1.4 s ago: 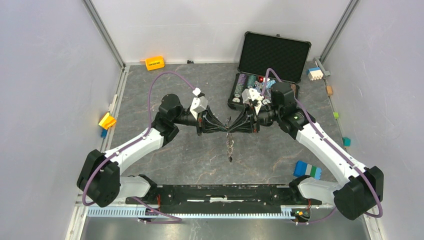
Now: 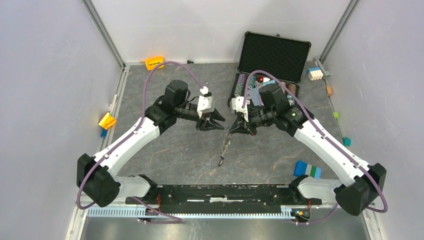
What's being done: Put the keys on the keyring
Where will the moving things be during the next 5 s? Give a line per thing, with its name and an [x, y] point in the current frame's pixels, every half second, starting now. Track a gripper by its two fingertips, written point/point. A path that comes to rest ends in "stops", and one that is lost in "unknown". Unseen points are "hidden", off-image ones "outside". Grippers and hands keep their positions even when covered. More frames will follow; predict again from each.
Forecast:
large metal keyring with small rings: [227, 141] [229, 137] [232, 138] [234, 141] [235, 145] [239, 151] [246, 157] [246, 157] [245, 157] [243, 156] [241, 156]
key with black tag: [221, 162] [225, 151] [229, 154] [230, 161] [226, 169] [222, 173] stops
blue key: hidden hidden hidden hidden hidden hidden [271, 153] [271, 153] hidden hidden [258, 138]
robot's left gripper: [225, 121]/[225, 128] [226, 128]/[225, 134] [226, 126]/[225, 133] [228, 127]/[226, 135] [231, 132]/[229, 138] [233, 135]/[232, 138] [227, 138]/[225, 144] [223, 142]/[219, 150] [216, 143]/[213, 152] [214, 143]/[211, 152] [211, 139]/[209, 149]
robot's right gripper: [229, 131]/[229, 131] [231, 129]/[231, 129] [235, 131]/[235, 131] [235, 134]/[235, 134] [234, 135]/[234, 135] [234, 135]/[234, 135] [253, 137]/[253, 136] [265, 159]/[265, 153] [265, 155]/[265, 150] [259, 150]/[260, 145] [251, 139]/[252, 133]

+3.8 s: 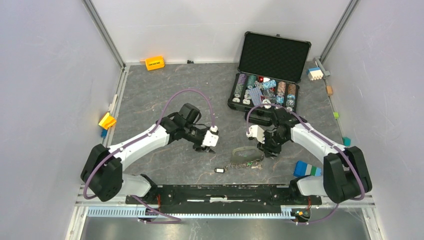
robot's left gripper: [219, 144]/[216, 153] [215, 143]/[212, 152] [212, 140]/[209, 149] [211, 138]/[209, 147] stops
robot's right gripper: [266, 156]/[266, 151] [263, 154]/[263, 149] [252, 141]/[252, 137] [255, 135]/[256, 128] [253, 150]/[254, 145] [253, 152]/[254, 148] [252, 150]/[253, 147] stops

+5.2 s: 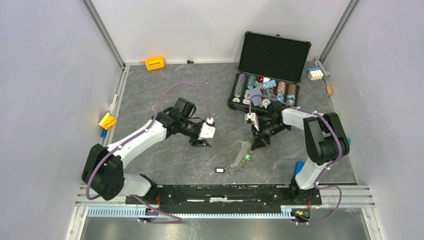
large metal keyring with small rings: [241, 156] [241, 149] [242, 142] [239, 135] [234, 135] [231, 135] [231, 135] [231, 134] [231, 135] [231, 134] [230, 131]
key with black tag: [220, 170] [226, 166] [231, 161] [236, 154] [231, 153] [228, 152] [229, 152] [230, 151] [230, 154] [228, 153] [226, 145]
green key: [248, 157] [246, 150] [243, 143] [238, 137] [233, 136] [230, 136] stops
robot's left gripper: [214, 136]/[212, 146] [217, 134]/[215, 144] [223, 128]/[223, 136] [232, 119]/[232, 125] [232, 123]/[231, 127] [231, 123]/[231, 126] [232, 122]/[231, 127] [233, 123]/[233, 124] [232, 125]/[232, 125] [230, 125]/[230, 125] [230, 122]/[230, 122]
robot's right gripper: [251, 148]/[251, 148] [251, 147]/[251, 147] [251, 134]/[251, 134] [239, 125]/[239, 125] [234, 123]/[234, 123] [233, 124]/[233, 124] [233, 123]/[233, 123] [233, 124]/[233, 124] [233, 123]/[233, 123] [234, 128]/[235, 120] [236, 132]/[235, 122]

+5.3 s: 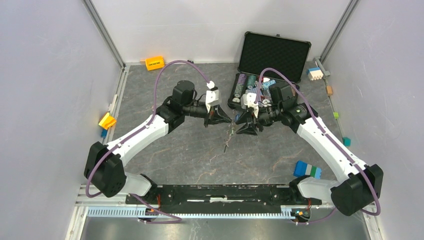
key with black tag: [225, 149] [224, 152] [218, 148] [237, 147] [232, 147] [227, 148] [225, 149] [226, 151] [224, 152] [219, 150] [219, 149]

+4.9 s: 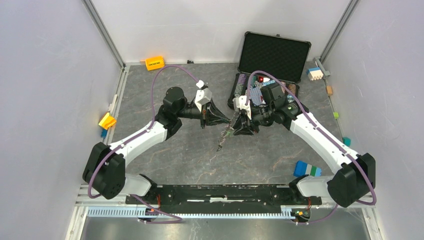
key with black tag: [219, 149] [221, 150] [223, 151] [225, 151] [225, 151] [226, 152] [226, 153] [224, 154] [226, 154] stops
robot's left gripper: [230, 121]/[230, 121] [230, 121]/[230, 121] [230, 121]/[230, 121] [230, 121]/[230, 121] [228, 123]/[228, 123] [226, 120]/[226, 128] [228, 120]/[227, 130] [230, 122]/[230, 125] [231, 128]/[230, 130] stops
robot's right gripper: [233, 133]/[233, 128] [234, 127]/[234, 119] [231, 122]/[231, 118] [231, 121]/[231, 121] [234, 121]/[234, 121] [235, 124]/[235, 124] [233, 125]/[233, 125] [233, 128]/[233, 128] stops

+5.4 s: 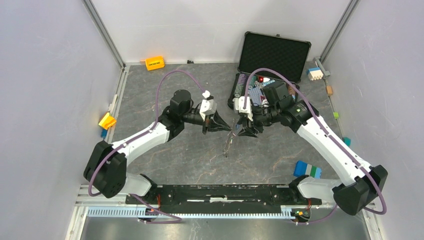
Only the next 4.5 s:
key with black tag: [226, 154] [229, 154] [216, 149] [217, 153] [225, 155] [227, 157] [226, 156] [225, 155] [225, 154] [236, 153]
robot's right gripper: [238, 134]/[237, 124] [235, 135]/[235, 127] [234, 130]/[234, 130] [234, 130]/[234, 130] [234, 133]/[233, 130] [237, 129]/[237, 124] [235, 130]/[234, 126] [233, 129]/[233, 127] [233, 128]/[233, 128] [234, 125]/[234, 125]

